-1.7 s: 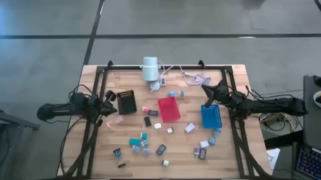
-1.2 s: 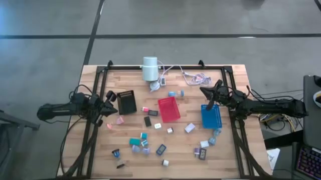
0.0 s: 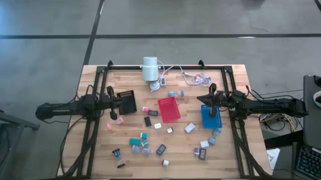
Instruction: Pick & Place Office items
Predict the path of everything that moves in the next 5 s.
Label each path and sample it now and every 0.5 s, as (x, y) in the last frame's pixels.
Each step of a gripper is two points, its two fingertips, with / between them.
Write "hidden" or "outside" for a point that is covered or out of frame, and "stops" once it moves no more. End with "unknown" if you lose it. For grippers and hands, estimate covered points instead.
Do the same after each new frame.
robot's left gripper: (127, 100)/(127, 100) (127, 101)/(128, 101) (128, 101)/(128, 101) (128, 101)/(128, 101) (128, 101)/(128, 102) (128, 101)/(128, 101) (121, 93)/(121, 93) (120, 98)/(120, 98) (117, 111)/(119, 112) (113, 114)/(117, 122) (112, 117)/(117, 127)

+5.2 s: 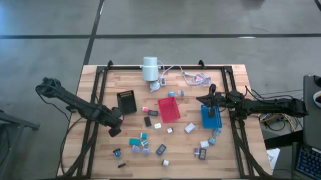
pink hourglass: (115, 123) hidden hidden hidden (125, 105) (128, 105) (131, 103) (131, 102) (131, 99) (138, 91) (153, 88)
robot's left gripper: (111, 119)/(116, 128) (111, 121)/(116, 130) (113, 124)/(115, 128) (117, 122)/(118, 126) (129, 110)/(129, 116) (131, 103)/(131, 109) (135, 103)/(134, 109) (134, 102)/(135, 107) (134, 100)/(135, 105) (136, 86)/(138, 91) (151, 84)/(151, 90)

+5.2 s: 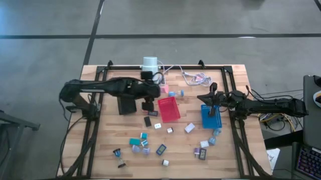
pink hourglass: (160, 89) (170, 99) (169, 100) (168, 102) stops
robot's left gripper: (158, 86)/(157, 92) (167, 94)/(166, 99) (164, 95)/(163, 100) (164, 98)/(163, 104) stops
robot's right gripper: (197, 97)/(197, 97) (197, 98)/(197, 97) (187, 108)/(188, 99) (175, 111)/(174, 99) (173, 110)/(173, 98) (173, 109)/(173, 99) stops

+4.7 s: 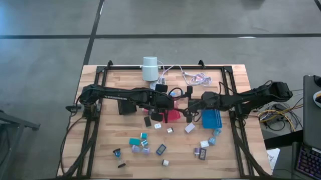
pink hourglass: (168, 103) (168, 103) (168, 103) (168, 103) (168, 103) (172, 99) (184, 102) (196, 105) (209, 107) (207, 107) (203, 106)
robot's left gripper: (165, 98)/(165, 103) (165, 98)/(164, 104) (161, 98)/(159, 108) (143, 103)/(143, 109) (131, 106)/(131, 106) (129, 109)/(129, 109) stops
robot's right gripper: (173, 108)/(173, 99) (172, 108)/(172, 101) (172, 108)/(172, 101) (172, 108)/(172, 101) (172, 109)/(172, 102) (177, 104)/(178, 97) (211, 97)/(213, 90) (213, 105)/(217, 99) (209, 112)/(210, 106) (207, 111)/(208, 105) (201, 110)/(201, 105)

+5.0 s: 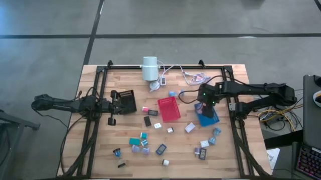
pink hourglass: (203, 106) (198, 102) (197, 101) (198, 102) (198, 102) (198, 102) (198, 102) (198, 102) (198, 102) (198, 103) (198, 105)
blue plastic basket: (207, 114) (202, 109) (200, 107) (200, 107) (200, 107) (200, 107) (200, 107) (200, 107) (200, 108) (199, 109) (198, 111)
robot's right gripper: (201, 110)/(201, 105) (195, 104)/(197, 100) (195, 104)/(197, 100) (195, 105)/(198, 99) (193, 103)/(197, 96) (200, 107)/(202, 98) (200, 123)/(200, 112) (200, 123)/(200, 115) (202, 121)/(202, 117) (199, 124)/(199, 123) (199, 125)/(199, 124)

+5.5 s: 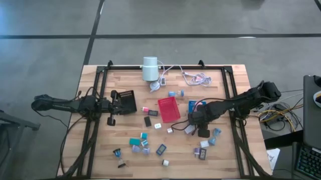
robot's left gripper: (129, 108)/(129, 109) (129, 109)/(129, 109) (129, 109)/(129, 110) (130, 107)/(130, 107) (132, 100)/(132, 101) (132, 97)/(132, 97) (132, 98)/(132, 98) stops
robot's right gripper: (199, 127)/(198, 124) (189, 126)/(188, 122) (193, 115)/(192, 112) (197, 108)/(197, 108) (197, 109)/(197, 109) (194, 109)/(194, 109) (178, 116)/(178, 116) (170, 130)/(169, 126) (167, 147)/(163, 140) (165, 151)/(159, 145) (165, 153)/(160, 147)

